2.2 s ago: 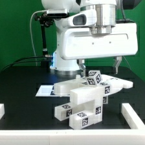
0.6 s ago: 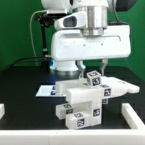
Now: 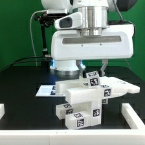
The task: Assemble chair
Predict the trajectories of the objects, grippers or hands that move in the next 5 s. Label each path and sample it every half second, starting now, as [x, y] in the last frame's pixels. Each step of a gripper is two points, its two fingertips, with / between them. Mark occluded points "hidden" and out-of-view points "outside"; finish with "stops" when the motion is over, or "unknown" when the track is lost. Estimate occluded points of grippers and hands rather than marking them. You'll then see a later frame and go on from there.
white chair assembly: [92, 100] [97, 100] stops
gripper: [86, 77]/[98, 77] [91, 77]/[101, 78] [91, 78]/[100, 78] [81, 77]/[107, 76] [83, 76]/[108, 74] [82, 80]/[104, 78] [87, 79]/[99, 78] [88, 79]/[99, 79] [91, 78]/[101, 79] [86, 78]/[106, 79] [84, 79]/[109, 79]

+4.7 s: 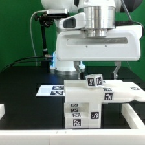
white cube nut with tags: [94, 81] [94, 81] [94, 81] [96, 81] [94, 81] [93, 81] [92, 82] [92, 82] [92, 82] [92, 82] [91, 82]
gripper: [85, 79]/[110, 79] [84, 80]/[108, 79] [86, 81]/[105, 80] [90, 81]/[101, 81] [89, 81]/[100, 81] [86, 81]/[101, 82] [77, 81]/[103, 81] [81, 82]/[101, 80] [85, 82]/[96, 81] [86, 81]/[97, 81] [85, 81]/[98, 82]

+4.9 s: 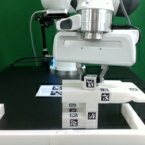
white chair assembly: [95, 100] [95, 100] [95, 100] [95, 101] [94, 101] [93, 102] [92, 102] [92, 102] stops
white cube nut with tags: [91, 82] [92, 82] [91, 82] [91, 83] [91, 83] [89, 84] [88, 84] stops
gripper: [86, 81]/[97, 82] [78, 82]/[103, 82] [82, 82]/[103, 80] [84, 82]/[98, 79] [86, 81]/[96, 80] [83, 81]/[95, 81] [81, 81]/[92, 82] [77, 80]/[99, 82] [78, 82]/[102, 80] [76, 86]/[95, 83] [80, 85]/[91, 84]

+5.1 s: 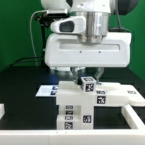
white chair assembly: [92, 103] [88, 104] [86, 105] [86, 105] [86, 105] [86, 105] [84, 105] [82, 106] [79, 107] [76, 107] [76, 107]
white cube nut with tags: [88, 85] [82, 86] [80, 87] [79, 87] [79, 87] [79, 87] [77, 87] [74, 88] [67, 89] [63, 89] [63, 89]
gripper: [80, 85]/[92, 84] [78, 85]/[90, 86] [76, 85]/[86, 87] [70, 84]/[93, 87] [65, 84]/[92, 83] [63, 90]/[85, 85] [68, 88]/[80, 87] [68, 88]/[80, 88] [61, 89]/[72, 90] [61, 89]/[69, 91] [55, 88]/[80, 91]

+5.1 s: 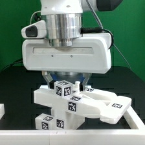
white chair assembly: [76, 107] [76, 107] [76, 107] [74, 107] [73, 107] [72, 108] [72, 108] [72, 108] [68, 108] [68, 108] [71, 109]
white cube nut with tags: [63, 89] [63, 89] [63, 89] [61, 89] [58, 89] [58, 89] [58, 89] [58, 89] [53, 89] [52, 89] [54, 90]
gripper: [54, 89]/[80, 90] [46, 89]/[73, 86] [49, 91]/[71, 87] [54, 89]/[67, 89] [53, 89]/[65, 90] [55, 88]/[62, 91] [45, 87]/[70, 90] [41, 90]/[70, 88] [41, 90]/[60, 89] [45, 90]/[57, 89] [42, 89]/[54, 90]

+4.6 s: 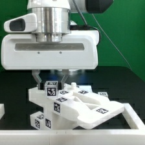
white chair assembly: [69, 108] [71, 109] [73, 110] [76, 112] [78, 113] [78, 113] [77, 113] [77, 113] [80, 113] [84, 114] [85, 121]
white cube nut with tags: [52, 89] [55, 90] [58, 91] [61, 90] [64, 90] [64, 90] [64, 90] [64, 90] [69, 89] [73, 88] [69, 101]
gripper: [44, 90]/[57, 90] [42, 89]/[53, 90] [45, 88]/[52, 91] [51, 89]/[56, 91] [56, 87]/[82, 90] [52, 88]/[81, 88] [49, 91]/[78, 89] [58, 90]/[70, 90] [63, 89]/[74, 90] [68, 89]/[78, 91] [64, 88]/[85, 92]

